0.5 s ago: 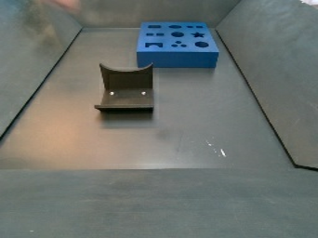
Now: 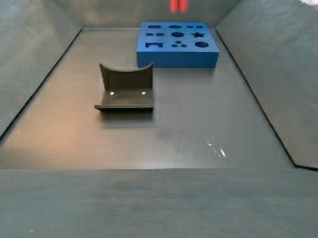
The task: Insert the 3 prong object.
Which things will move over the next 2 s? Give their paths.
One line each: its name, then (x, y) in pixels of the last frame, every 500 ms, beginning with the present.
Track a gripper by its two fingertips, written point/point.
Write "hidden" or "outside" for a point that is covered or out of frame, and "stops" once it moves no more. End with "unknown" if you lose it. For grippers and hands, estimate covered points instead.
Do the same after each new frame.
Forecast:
red three-prong peg: (179, 3) (181, 12) (179, 24) (178, 31) (180, 34)
robot gripper: outside (169, 9)/(193, 8) (167, 22)/(191, 21) (167, 34)/(190, 33) (169, 39)/(192, 38)

